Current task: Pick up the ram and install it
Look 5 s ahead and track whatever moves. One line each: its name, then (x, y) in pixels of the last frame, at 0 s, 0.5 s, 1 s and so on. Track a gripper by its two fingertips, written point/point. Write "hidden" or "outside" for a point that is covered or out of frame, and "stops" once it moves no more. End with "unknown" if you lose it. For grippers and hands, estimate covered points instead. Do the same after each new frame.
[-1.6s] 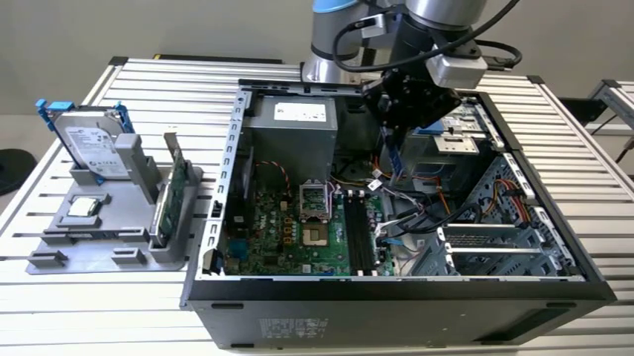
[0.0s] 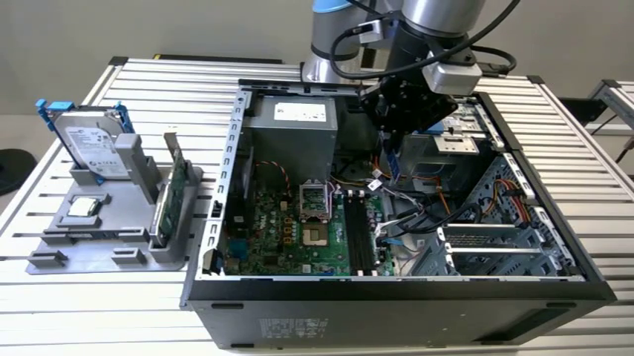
blue RAM stick: (390, 158) (390, 159) (390, 159) (390, 161) (389, 164) (389, 167) (387, 171) (385, 174) (383, 178) (383, 183) (382, 187)
gripper: (389, 149)/(389, 149) (389, 149)/(389, 149) (389, 150)/(389, 150) (389, 150)/(389, 150) (388, 154)/(388, 154) (387, 157)/(387, 157) (386, 161)/(386, 161) (384, 164)/(384, 164) (382, 167)/(382, 167) (380, 171)/(380, 171) (380, 176)/(380, 176)

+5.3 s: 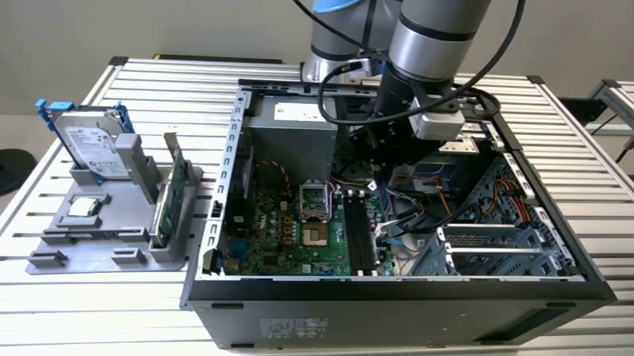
blue RAM stick: (381, 190) (381, 198) (381, 203) (381, 208) (380, 212) (379, 215) (377, 219) (376, 222) stops
gripper: (380, 179)/(380, 179) (380, 186)/(380, 186) (380, 192)/(380, 192) (380, 197)/(380, 197) (379, 201)/(379, 201) (378, 205)/(378, 205) (377, 208)/(377, 208) (376, 212)/(376, 212) (375, 215)/(375, 215) stops

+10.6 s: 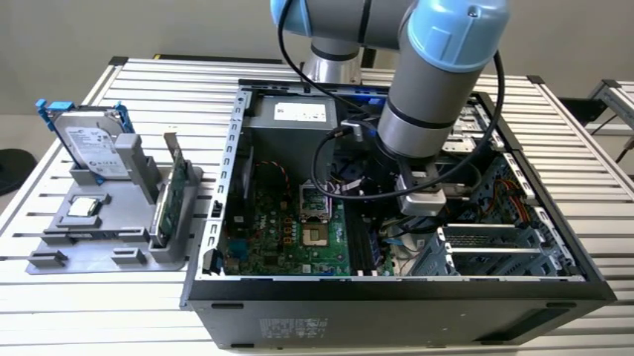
gripper: (371, 228)/(371, 228) (371, 228)/(371, 228) (372, 228)/(372, 228) (373, 227)/(373, 227) (372, 227)/(372, 227) (372, 227)/(372, 227) (371, 227)/(371, 227) (370, 228)/(370, 228) (370, 229)/(370, 229) (370, 229)/(370, 229) (345, 224)/(399, 225)

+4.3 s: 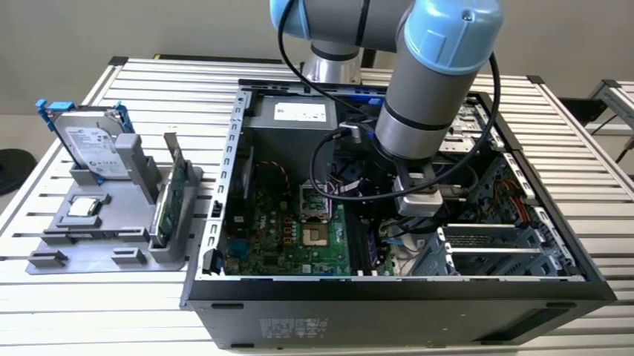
gripper: (370, 229)/(370, 229) (370, 229)/(370, 229) (345, 224)/(399, 225) (345, 221)/(399, 223) (347, 214)/(402, 216) (373, 218)/(373, 218) stops

